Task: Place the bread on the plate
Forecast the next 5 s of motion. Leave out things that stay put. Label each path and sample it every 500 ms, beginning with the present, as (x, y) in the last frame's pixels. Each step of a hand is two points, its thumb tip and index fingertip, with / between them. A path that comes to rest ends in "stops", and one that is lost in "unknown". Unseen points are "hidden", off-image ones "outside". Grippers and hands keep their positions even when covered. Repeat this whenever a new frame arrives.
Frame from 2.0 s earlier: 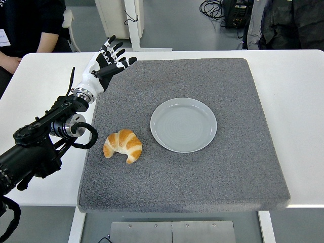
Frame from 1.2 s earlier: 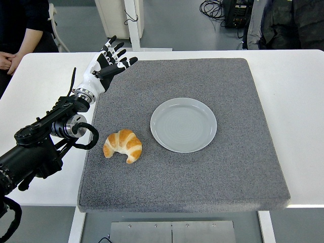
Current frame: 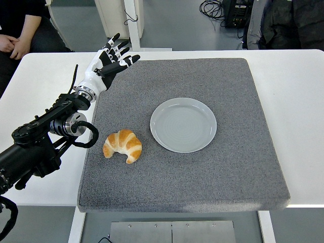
white and black robot hand: (139, 57)/(119, 34) (149, 38)/(135, 14) (136, 54)/(124, 15) (119, 102)/(126, 52) (106, 131)/(129, 83) (112, 145)/(139, 100) (119, 156)/(144, 115) (125, 157)/(147, 117) (125, 159)/(147, 122) (128, 157)/(145, 131) (128, 154)/(141, 141)

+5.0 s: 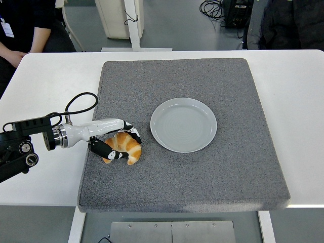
croissant bread: (122, 147) (120, 126) (102, 72) (149, 59) (185, 80) (186, 110) (183, 120) (180, 121) (180, 121) (182, 119) (182, 118)
white and black robot hand: (128, 155)/(141, 142) (127, 133)/(139, 121) (109, 78)/(120, 64) (156, 65)/(166, 50) (192, 86)/(204, 74) (193, 117)/(205, 107) (190, 127)/(201, 116) (187, 128)/(198, 118) (186, 130)/(198, 112) (184, 134)/(202, 98) (190, 95)/(199, 50)

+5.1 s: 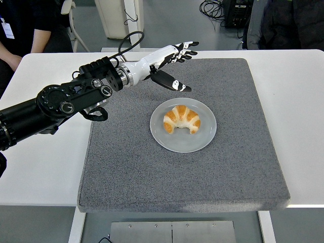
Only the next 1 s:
white and black robot hand: (191, 90)/(198, 43) (169, 57)/(155, 19) (143, 47)/(122, 24)

